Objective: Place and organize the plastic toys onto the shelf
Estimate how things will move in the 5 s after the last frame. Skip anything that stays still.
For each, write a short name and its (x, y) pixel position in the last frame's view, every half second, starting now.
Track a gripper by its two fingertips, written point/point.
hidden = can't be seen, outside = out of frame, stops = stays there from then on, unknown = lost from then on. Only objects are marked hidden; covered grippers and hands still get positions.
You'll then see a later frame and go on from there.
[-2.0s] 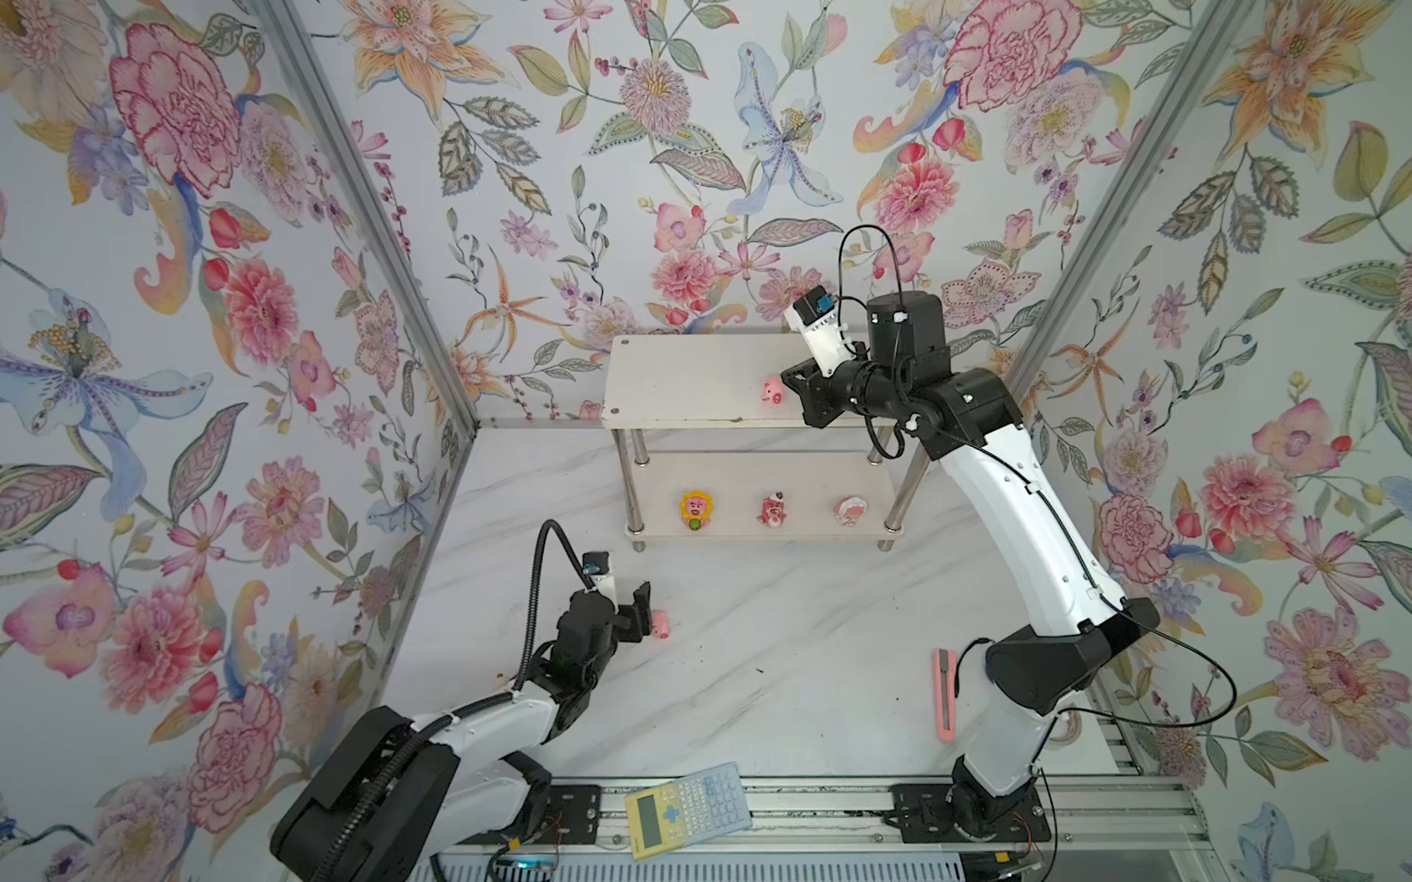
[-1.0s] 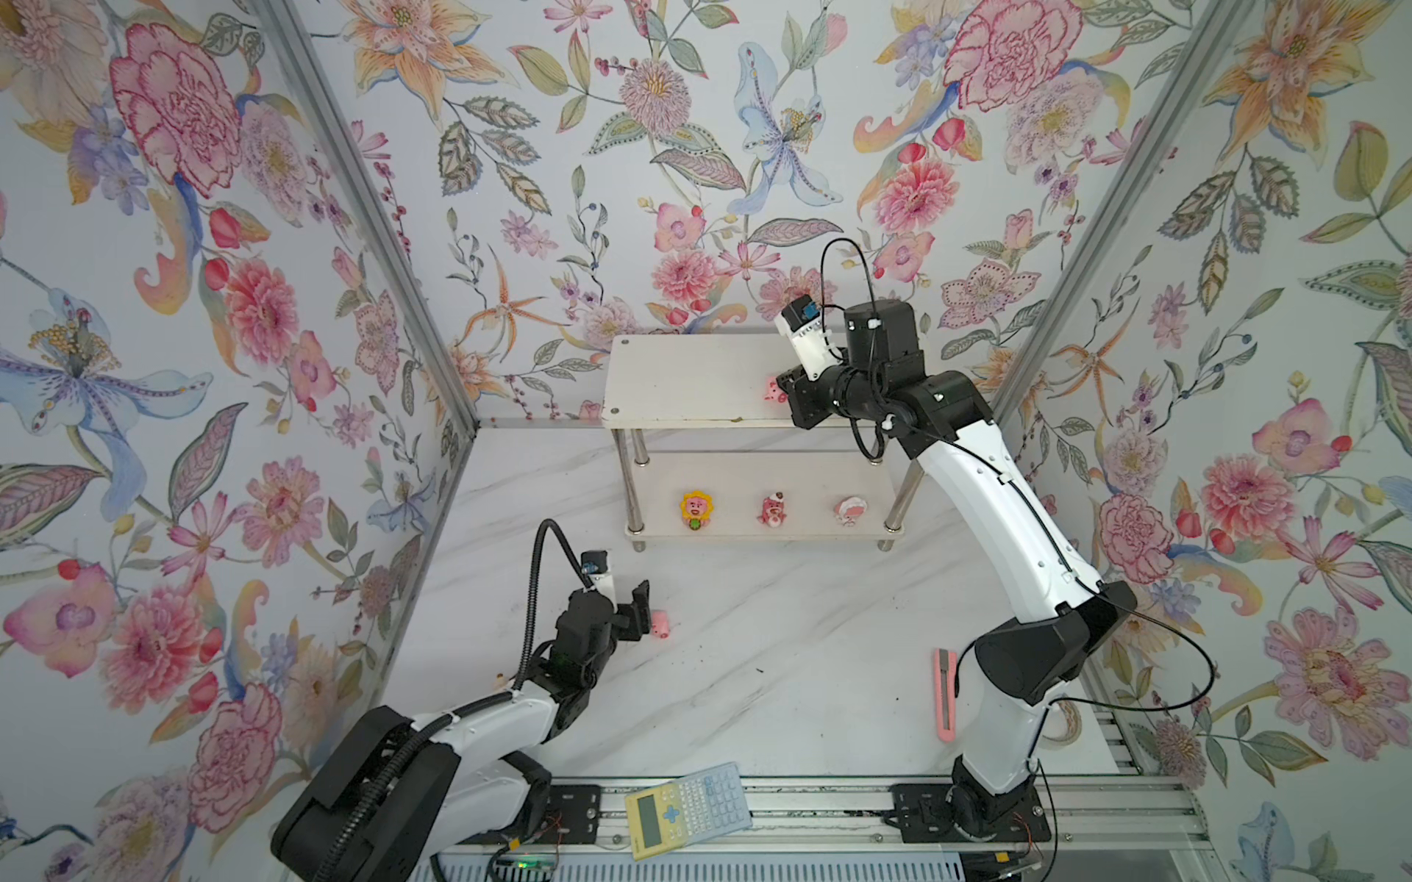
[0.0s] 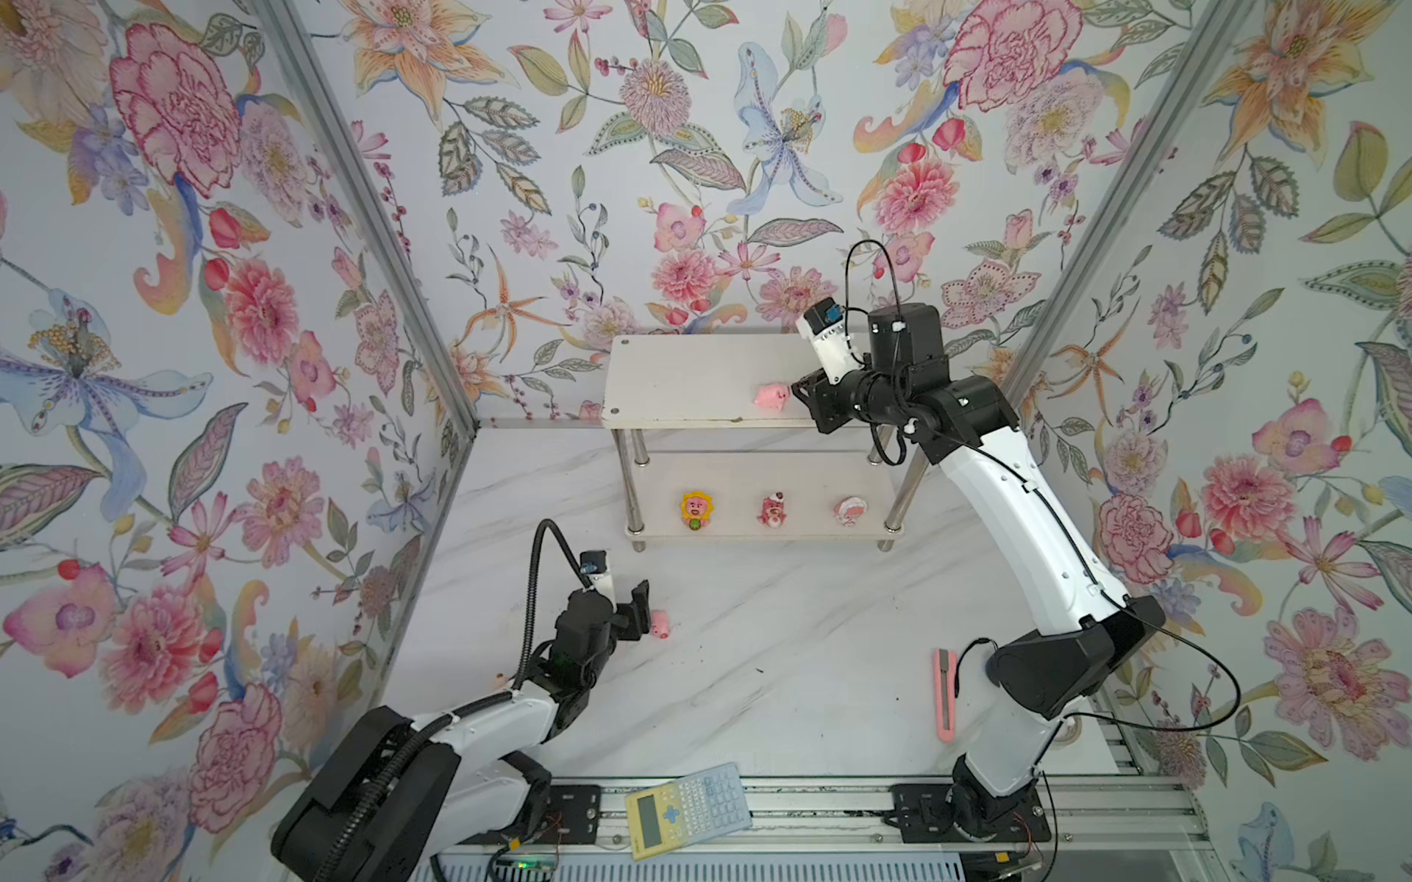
robot's right gripper: (791, 389)/(798, 384) (767, 394)/(767, 394) (772, 375)/(772, 375) (784, 356)/(784, 356) (763, 370)/(794, 351) (749, 385)/(778, 367) (747, 380)/(757, 375) (774, 388)/(785, 385) (780, 388)/(792, 385) (768, 383)/(784, 380) (752, 387)/(789, 380)

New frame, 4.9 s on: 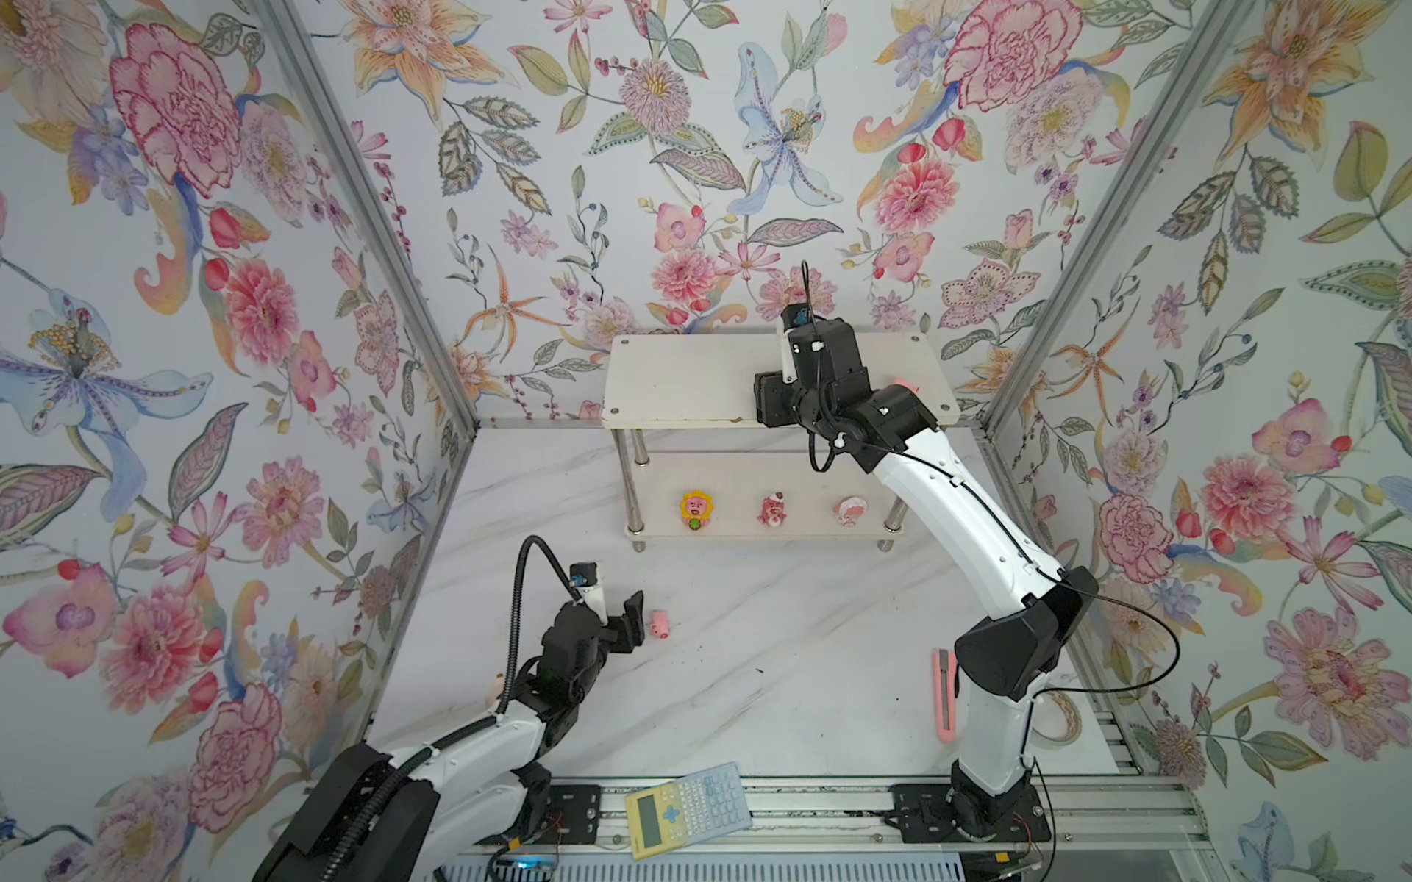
robot's right gripper: (754, 387)/(791, 380) (732, 393)/(770, 386) (739, 388)/(776, 384) (754, 386)/(778, 385) (762, 385)/(783, 384) (746, 386)/(786, 385) (764, 375)/(811, 373) (743, 523)/(760, 509) (699, 631)/(699, 631) (657, 625)/(657, 625) (671, 615)/(671, 615)

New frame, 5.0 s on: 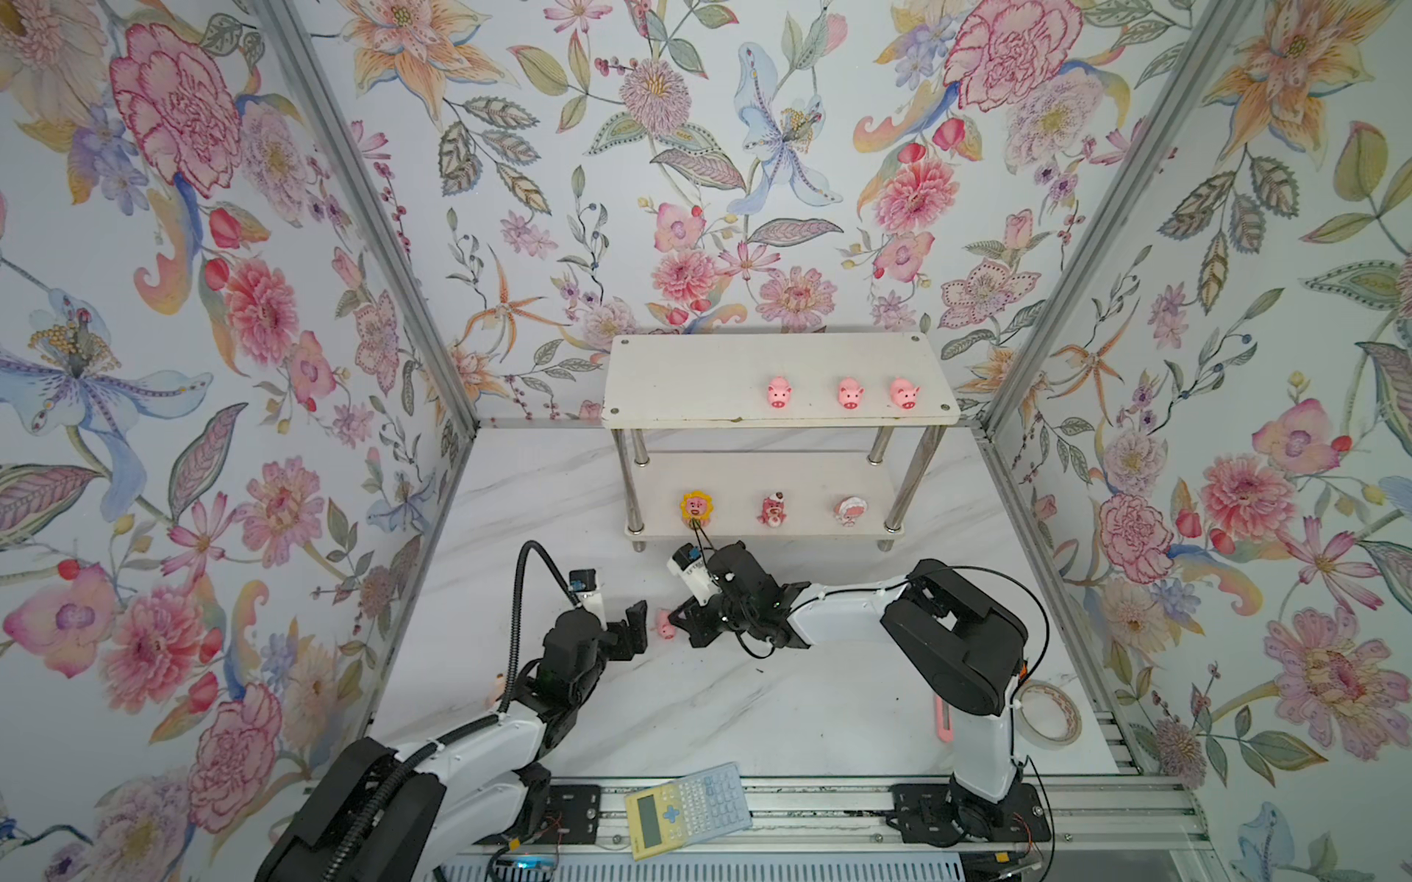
pink toy pig: (664, 626) (666, 626) hidden hidden hidden hidden (680, 421) hidden hidden hidden hidden
robot's left gripper: (601, 605)/(644, 604) (617, 610)/(662, 610) (645, 604)/(683, 608) (649, 619)/(677, 622) (662, 623)/(675, 624) (675, 514)/(690, 515) (707, 377)/(725, 380) (719, 375)/(737, 379) (705, 386)/(727, 390) (683, 389)/(720, 393) (680, 391)/(726, 394)
robot's right gripper: (671, 615)/(671, 615) (708, 632)/(708, 632) (747, 630)/(747, 630) (755, 625)/(757, 624) (763, 622)/(766, 620) stops

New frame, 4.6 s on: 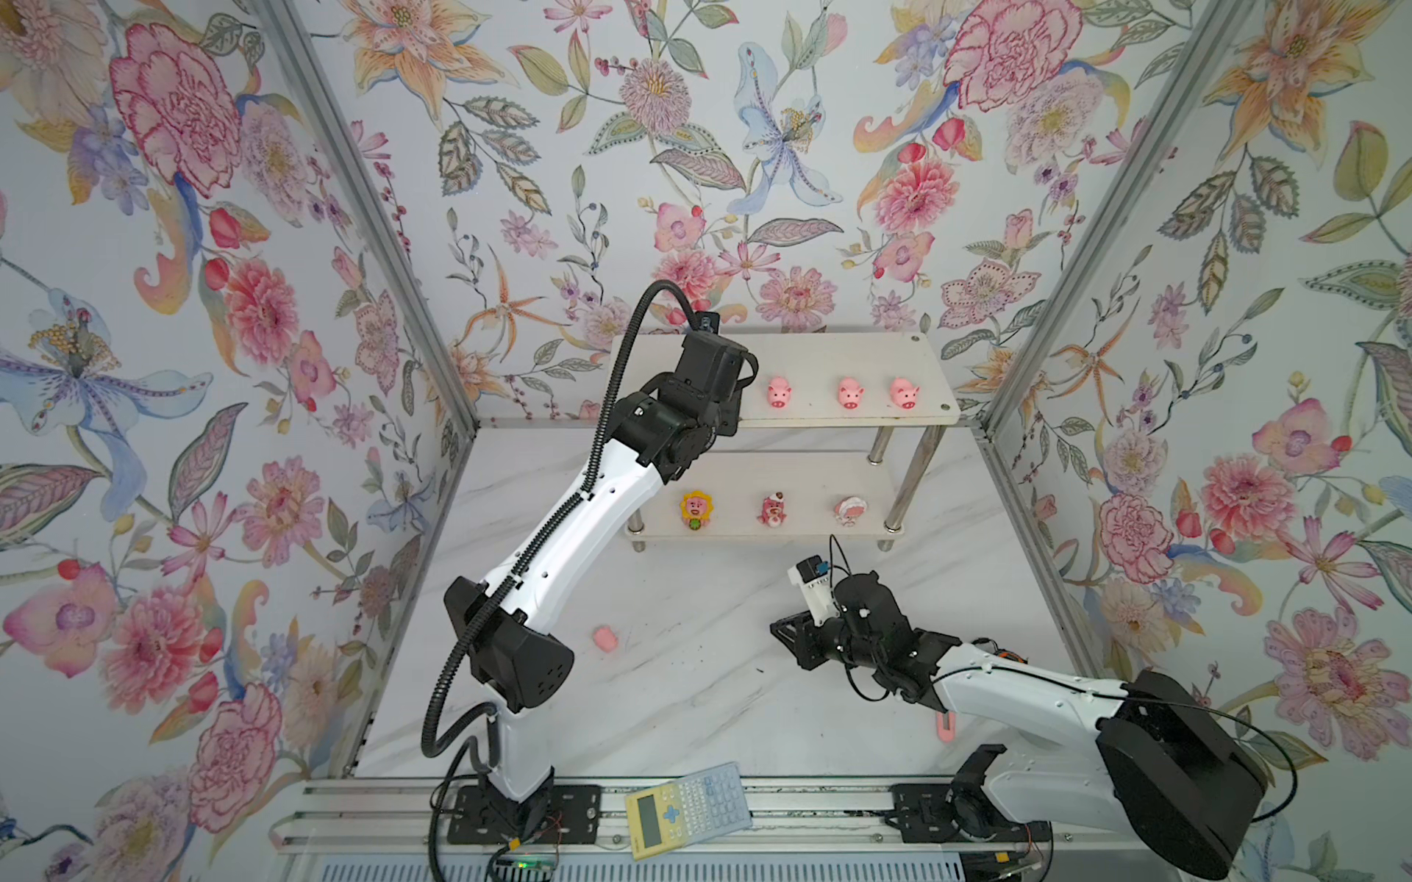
robot's left gripper: (680, 388)/(722, 392) (677, 387)/(725, 389) (576, 431)/(622, 428) (575, 616)/(610, 610) (546, 619)/(576, 605) (536, 614)/(576, 595) (542, 618)/(591, 600) (566, 630)/(610, 622) (577, 621)/(620, 615) (601, 601)/(612, 599) (579, 508)/(589, 506)
robot's right gripper: (771, 625)/(776, 622) (771, 625)/(776, 623) (770, 628)/(776, 625) (770, 630)/(774, 628) (657, 680)/(657, 680) (603, 667)/(603, 667) (625, 607)/(625, 607) (672, 614)/(672, 614) (695, 624)/(695, 624) stops

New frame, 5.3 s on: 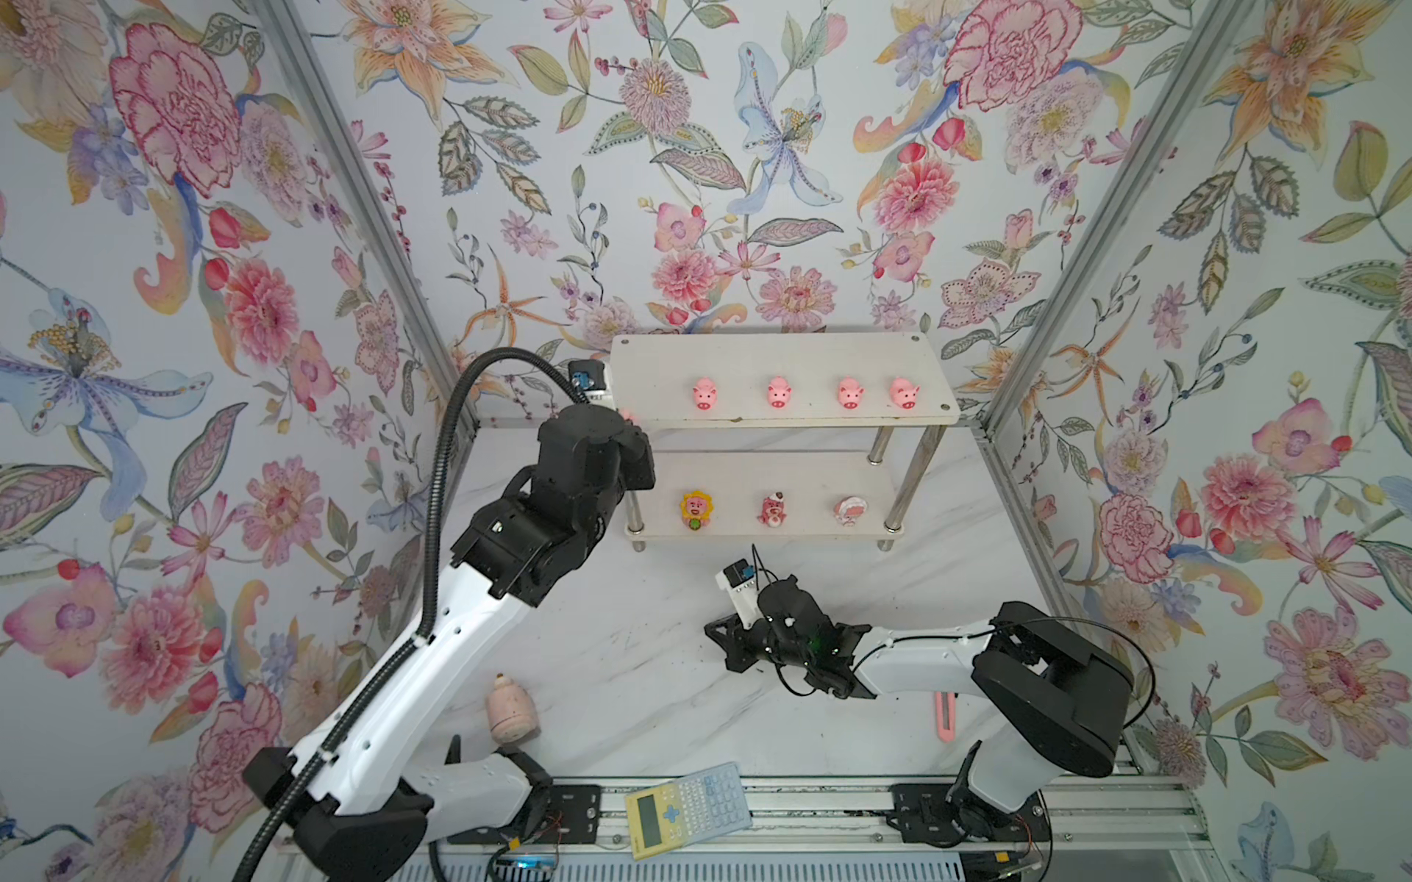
pink toy pig: (624, 426) hidden hidden hidden hidden hidden hidden (644, 397) stops
robot's left gripper: (620, 428)/(632, 428) (641, 387)/(653, 388) (630, 390)/(643, 391) (635, 389)/(649, 389) (639, 386)/(654, 386) (636, 394)/(664, 394) (627, 384)/(672, 382) (536, 434)/(609, 427) (534, 541)/(597, 539) (511, 554)/(569, 550) (511, 538)/(569, 537)
robot's right gripper: (706, 627)/(706, 627) (710, 622)/(710, 622) (711, 622)/(711, 622) (710, 622)/(710, 622) (710, 622)/(710, 622) (709, 623)/(709, 623) (710, 623)/(710, 622) (778, 562)/(796, 552) (906, 578)/(969, 583) (916, 578)/(974, 586) (912, 530)/(967, 535)

